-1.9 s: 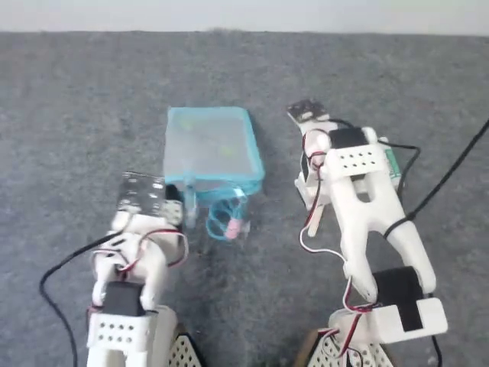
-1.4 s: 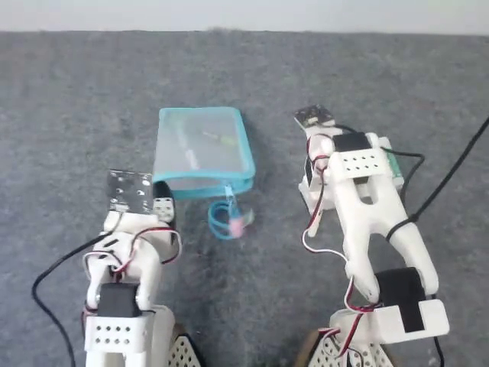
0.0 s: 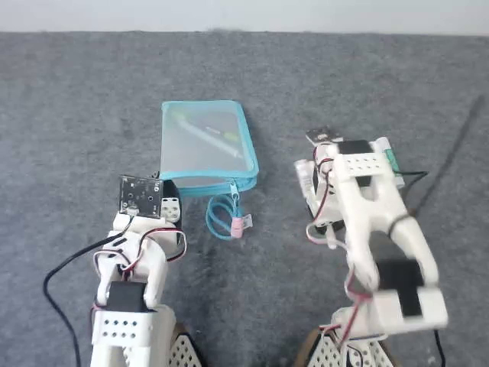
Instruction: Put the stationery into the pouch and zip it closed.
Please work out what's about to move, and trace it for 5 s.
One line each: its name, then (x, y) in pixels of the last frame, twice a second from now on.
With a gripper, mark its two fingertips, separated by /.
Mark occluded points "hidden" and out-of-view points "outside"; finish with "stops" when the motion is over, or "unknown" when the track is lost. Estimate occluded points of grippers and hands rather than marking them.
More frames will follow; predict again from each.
lavender and peach pen: (316, 202) (303, 183) (237, 234) (225, 207) (214, 179) (202, 160) (190, 146) (187, 144) stops
green and white glue stick: (390, 163) (390, 163) (390, 163) (390, 163) (390, 163) hidden hidden (390, 163) (390, 163) (389, 163) (390, 149)
left gripper: (159, 173)/(166, 180) (159, 173)/(166, 180) (159, 173)/(166, 180) (167, 173)/(174, 181) (174, 174)/(182, 182) stops
right gripper: (310, 193)/(320, 190) (301, 187)/(310, 182) (238, 239)/(244, 230) (230, 214)/(238, 206) (222, 189)/(231, 182) (254, 168)/(268, 161) (312, 148)/(335, 142) (384, 156)/(411, 158) (382, 162)/(406, 163) (382, 164)/(399, 163) (383, 151)/(398, 149)

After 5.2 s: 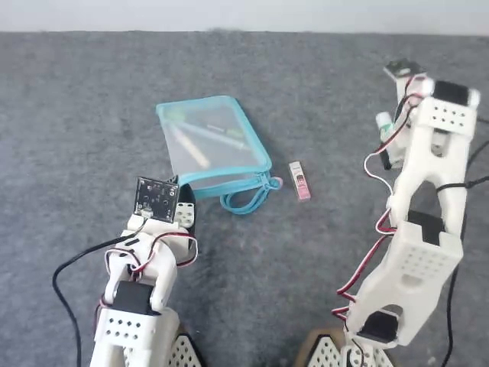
mesh pouch with blue zipper: (212, 147) (212, 147) (212, 147) (211, 147) (207, 147) (203, 147) (199, 149) (195, 151) (194, 149) (198, 148) (199, 148)
lavender and peach pen: (186, 144) (186, 144) (186, 144) (185, 143) (183, 142) (179, 140) (177, 140) (170, 142) (164, 141) (168, 142) (170, 142)
green and white glue stick: (391, 140) (319, 143) (254, 207) hidden hidden hidden (212, 169) (199, 170) (196, 149) (200, 146) (202, 146)
white pen with green cap: (207, 133) (207, 133) (207, 133) (205, 133) (202, 131) (197, 128) (196, 131) (193, 138) (188, 135) (193, 133) (194, 133)
slim lime green pen: (221, 131) (221, 131) (221, 131) hidden hidden hidden hidden (209, 137) (207, 137) (211, 136) (212, 135)
left gripper: (176, 177)/(185, 183) (177, 177)/(186, 183) (177, 177)/(186, 183) (177, 177)/(186, 183) (178, 176)/(186, 183) (180, 176)/(188, 183) (167, 176)/(175, 181) (146, 175)/(153, 176) (150, 173)/(158, 176) (159, 173)/(167, 179) (160, 175)/(169, 181)
right gripper: (384, 143)/(399, 141) (316, 150)/(329, 143) (252, 214)/(262, 203) (236, 200)/(246, 190) (229, 181)/(243, 171) (227, 170)/(244, 158) (253, 162)/(275, 151) (294, 170)/(320, 158) (291, 185)/(316, 172) (289, 186)/(311, 175) (293, 185)/(309, 177)

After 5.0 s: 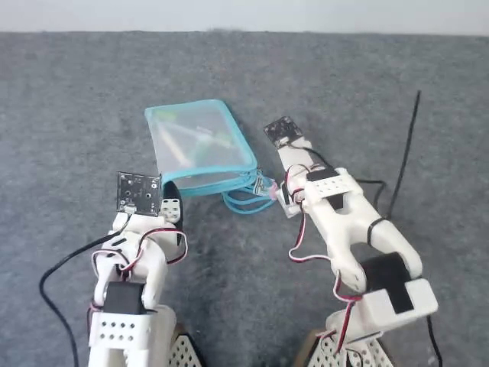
mesh pouch with blue zipper: (199, 148) (199, 148) (203, 149) (203, 149) (203, 149) (202, 149) (200, 149) (194, 150) (176, 155) (187, 152) (193, 150)
lavender and peach pen: (170, 142) (169, 141) (174, 141) (176, 141) (176, 141) (174, 142) (168, 143) (160, 146) (141, 150) (152, 145) (156, 143)
green and white glue stick: (202, 146) (189, 145) (193, 144) (195, 145) (195, 145) (193, 144) (188, 140) (182, 140) (163, 145) (172, 139) (177, 137)
small pink and white box: hidden hidden (313, 184) (257, 210) (226, 200) hidden hidden (218, 153) (194, 158) (204, 150) (209, 148)
white pen with green cap: (194, 133) (194, 133) (198, 132) (199, 132) (199, 132) (196, 132) (189, 130) (185, 136) (168, 145) (177, 139) (181, 137)
left gripper: (160, 175)/(169, 181) (160, 175)/(169, 181) (171, 182)/(180, 188) (175, 183)/(184, 189) (176, 183)/(184, 189) (177, 182)/(185, 188) (178, 180)/(186, 187) (159, 177)/(168, 180) (118, 167)/(127, 163) (141, 163)/(150, 165) (149, 165)/(158, 168)
right gripper: (293, 185)/(309, 177) (295, 183)/(306, 179) (308, 187)/(319, 183) (253, 215)/(263, 207) (224, 201)/(234, 193) (221, 175)/(233, 167) (234, 156)/(253, 145) (271, 150)/(292, 139) (287, 177)/(309, 165) (270, 195)/(297, 175) (246, 191)/(285, 159)

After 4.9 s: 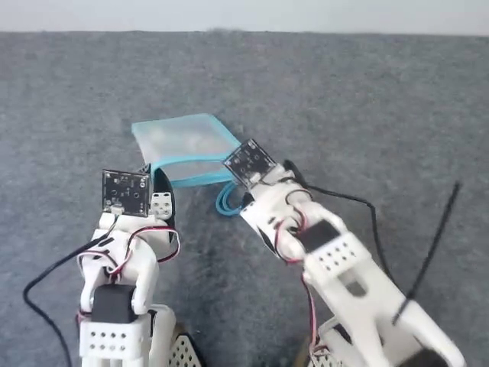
mesh pouch with blue zipper: (193, 151) (193, 149) (193, 148) (209, 152) (225, 157) (226, 159) (212, 159) stops
lavender and peach pen: (156, 143) (157, 143) (157, 143) (174, 146) (191, 149) (193, 149) (180, 146) stops
green and white glue stick: (176, 138) (177, 137) (177, 137) (197, 139) (217, 142) (221, 142) (209, 141) stops
small pink and white box: (209, 148) (209, 148) (209, 148) (227, 154) (245, 160) (247, 165) (235, 168) stops
white pen with green cap: (181, 138) (182, 137) (182, 137) (202, 139) (221, 141) (226, 142) (216, 141) stops
slim lime green pen: hidden hidden hidden hidden hidden (243, 146) (231, 147) stops
left gripper: (149, 164)/(158, 168) (150, 165)/(159, 169) (150, 165)/(159, 169) (164, 172)/(173, 176) (179, 178)/(187, 183) (175, 181)/(182, 186) (156, 180)/(164, 183) (156, 180)/(164, 183) (156, 180)/(164, 183) (156, 180)/(164, 183) (160, 179)/(168, 183)
right gripper: (246, 195)/(287, 161) (248, 173)/(280, 151) (259, 167)/(269, 161) (262, 187)/(271, 181) (265, 208)/(274, 201) (283, 220)/(290, 214) (298, 228)/(305, 221) (275, 237)/(288, 226) (264, 232)/(284, 218) (273, 226)/(290, 215) (273, 221)/(284, 214)

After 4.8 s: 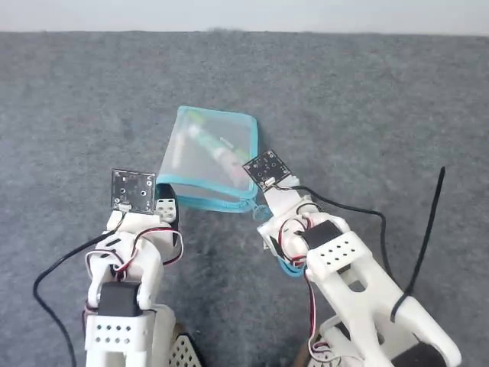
mesh pouch with blue zipper: (212, 159) (217, 158) (226, 157) (219, 159) (206, 158) (199, 157) (199, 156) (200, 156) (214, 159) (242, 168) (264, 176)
lavender and peach pen: (180, 146) (184, 145) (190, 146) (186, 145) (175, 144) (168, 144) (168, 144) (169, 144) (183, 146) (217, 152) (245, 156)
green and white glue stick: (209, 141) (211, 141) (217, 141) (213, 141) (202, 141) (196, 141) (195, 141) (195, 140) (210, 144) (245, 155) (273, 163)
small pink and white box: (235, 168) (239, 165) (247, 166) (241, 168) (229, 166) (222, 164) (222, 164) (224, 164) (235, 168) (256, 181) (274, 190)
white pen with green cap: (216, 141) (218, 141) (223, 141) (220, 141) (210, 141) (203, 140) (203, 140) (204, 140) (219, 144) (253, 155) (281, 163)
slim lime green pen: (231, 147) (235, 144) (240, 144) (237, 146) (226, 145) (219, 144) (219, 143) (219, 143) (233, 148) (265, 160) (291, 169)
left gripper: (156, 180)/(164, 183) (167, 178)/(174, 183) (179, 179)/(187, 186) (165, 179)/(172, 184) (152, 178)/(159, 182) (145, 178)/(153, 181) (145, 178)/(153, 181) (147, 178)/(155, 181) (157, 177)/(165, 181) (174, 179)/(181, 184) (188, 179)/(194, 186)
right gripper: (274, 223)/(287, 216) (270, 219)/(279, 212) (239, 238)/(246, 230) (272, 240)/(281, 232) (269, 230)/(302, 200) (259, 221)/(300, 184) (268, 210)/(288, 194) (263, 219)/(270, 212) (229, 249)/(236, 241) (217, 248)/(223, 239) (206, 244)/(211, 236)

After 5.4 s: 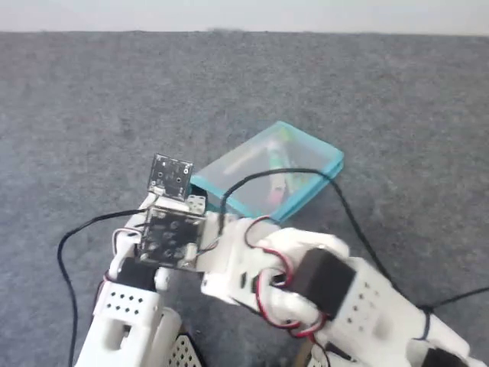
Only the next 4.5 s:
mesh pouch with blue zipper: (266, 175) (183, 151) (179, 151) (180, 150) (191, 154) (213, 163) (219, 165) (215, 163) stops
lavender and peach pen: (248, 155) (152, 139) (144, 141) (145, 141) (157, 144) (186, 150) (194, 150) (187, 147) stops
green and white glue stick: (275, 161) (177, 135) (169, 137) (169, 137) (184, 141) (217, 151) (224, 152) (215, 147) stops
small pink and white box: (277, 188) (208, 153) (201, 150) (202, 150) (211, 156) (232, 173) (238, 178) (235, 176) stops
white pen with green cap: (284, 162) (186, 135) (176, 135) (177, 135) (191, 140) (225, 150) (233, 151) (223, 146) stops
slim lime green pen: (294, 168) (201, 138) hidden hidden hidden hidden hidden (237, 154) stops
left gripper: (189, 178)/(196, 185) (128, 169)/(138, 173) (125, 168)/(135, 171) (128, 168)/(138, 171) (135, 168)/(144, 172) (143, 173)/(151, 176) (148, 174)/(156, 178) (151, 172)/(160, 179) stops
right gripper: (199, 236)/(205, 228) (260, 232)/(267, 225) (250, 227)/(296, 189) (237, 206)/(265, 180) (226, 203)/(236, 195) (205, 224)/(213, 216) (213, 237)/(230, 208) (241, 245)/(275, 181) (242, 226)/(280, 159) (236, 225)/(269, 164)

